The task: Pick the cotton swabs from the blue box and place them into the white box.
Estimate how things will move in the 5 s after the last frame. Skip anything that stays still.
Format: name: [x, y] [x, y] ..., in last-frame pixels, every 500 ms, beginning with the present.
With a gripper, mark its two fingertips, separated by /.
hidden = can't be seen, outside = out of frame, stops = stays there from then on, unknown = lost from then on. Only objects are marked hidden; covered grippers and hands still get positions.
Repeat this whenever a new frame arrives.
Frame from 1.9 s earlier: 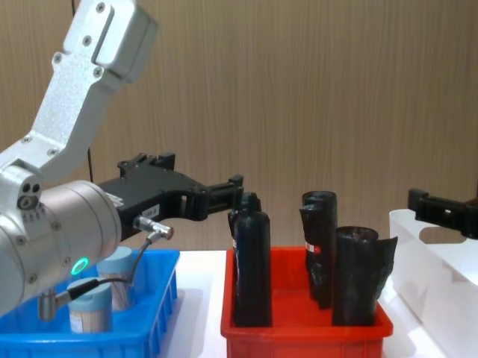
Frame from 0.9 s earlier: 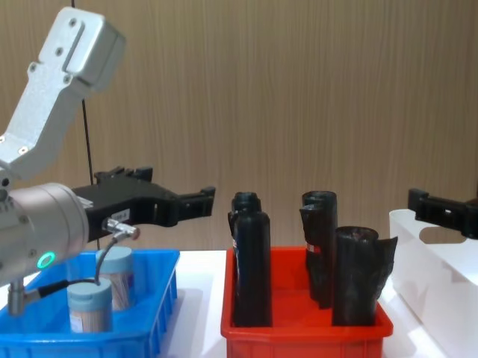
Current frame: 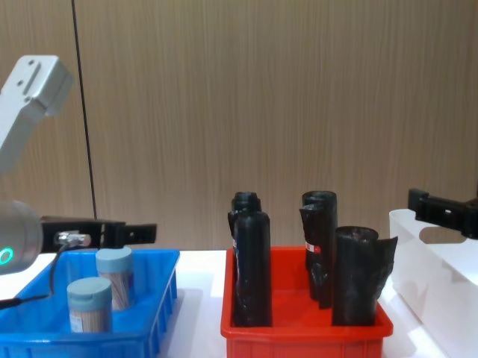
cotton swab jar with light blue lid: [90, 307] [90, 307] [90, 307] [90, 307] [91, 306] [96, 302] [105, 280] [137, 245] [178, 230] [220, 226] [264, 228]
left gripper: [99, 228]/[152, 233] [86, 248]/[138, 253] [74, 267]/[125, 273] [65, 284]/[115, 290] [75, 289]/[122, 296] [85, 287]/[120, 291] [96, 261]/[130, 265] [128, 227]/[161, 231] [171, 210]/[200, 216] [217, 202]/[240, 212] [263, 198]/[282, 213]

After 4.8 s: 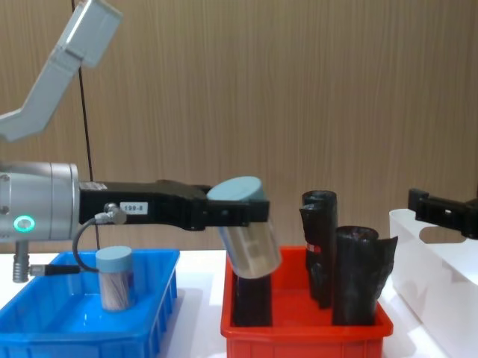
cotton swab jar with light blue lid: [245, 227] [292, 231] [318, 234] [327, 236] stops
left gripper: [245, 199]/[264, 211] [290, 197]/[309, 215] [317, 196]/[336, 219] [325, 196]/[345, 221] stops
right gripper: [412, 200]/[477, 186] [412, 200]/[477, 186] [406, 200]/[473, 186] [409, 209]/[469, 191] [427, 231]/[475, 207] [444, 261]/[477, 231] [420, 275]/[441, 238] [364, 271]/[386, 231] [318, 272]/[343, 232] [293, 276]/[316, 236] [289, 277]/[306, 242]

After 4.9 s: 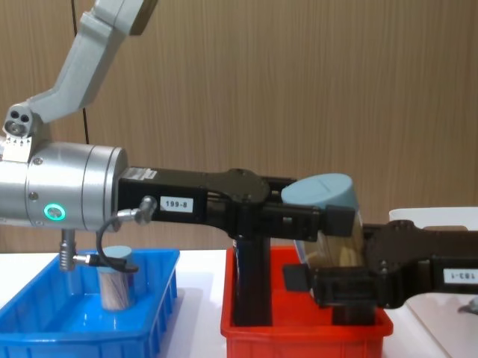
cotton swab jar with light blue lid: [327, 238] [327, 237] [338, 229] [381, 216] [442, 200] [475, 191] [477, 196] hidden hidden hidden hidden
left gripper: [329, 196]/[349, 222] [328, 195]/[349, 222] [324, 192]/[351, 227] [323, 192]/[351, 228] [323, 192]/[351, 228] [323, 192]/[351, 228] [323, 192]/[351, 228] [321, 192]/[351, 228] [311, 193]/[349, 229] [295, 192]/[341, 228] [272, 188]/[324, 223]
right gripper: [288, 277]/[306, 242] [290, 275]/[306, 245] [298, 268]/[316, 239] [340, 251]/[358, 225] [400, 228]/[421, 207] [442, 212]/[464, 195] [464, 212]/[477, 198] [465, 219]/[477, 202] [450, 222]/[477, 206] [433, 221]/[477, 205] [420, 216]/[477, 201]

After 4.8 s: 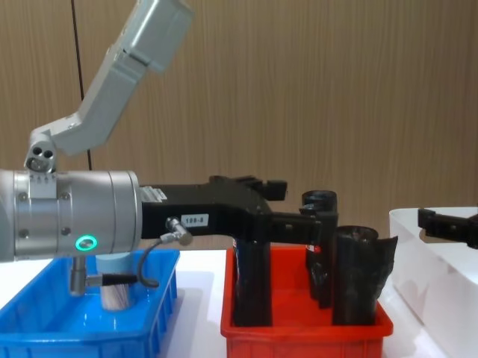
black garbage bag roll: [359, 275] [359, 275] [359, 275] [359, 275] [359, 275] [359, 275] [359, 275] [359, 275] [359, 275] [360, 264] [362, 238]
left gripper: [282, 190]/[333, 227] [255, 184]/[311, 217] [228, 177]/[288, 208] [203, 171]/[267, 199] [184, 166]/[251, 193] [169, 162]/[238, 188] stops
right gripper: [421, 219]/[477, 203] [418, 212]/[477, 197] [415, 205]/[477, 191] [412, 200]/[477, 186] [412, 200]/[477, 186] [409, 203]/[475, 190] [389, 226]/[452, 211] [359, 254]/[410, 233] [338, 261]/[377, 240] [332, 248]/[367, 230] [337, 213]/[370, 198]

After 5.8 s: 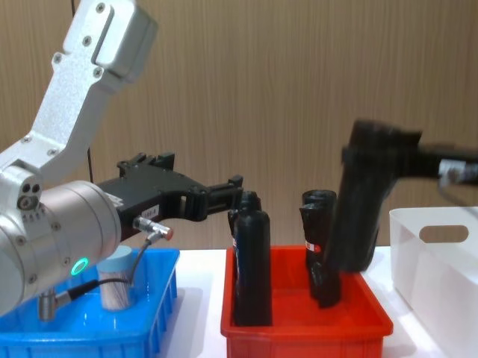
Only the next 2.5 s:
black garbage bag roll: [366, 195] [410, 179] [454, 164] [473, 174] [475, 202] [477, 230]
right gripper: [345, 157]/[376, 148] [391, 142]/[418, 136] [438, 127]/[461, 124] [459, 137]/[477, 134] [462, 162]/[477, 157] [466, 188]/[477, 181]

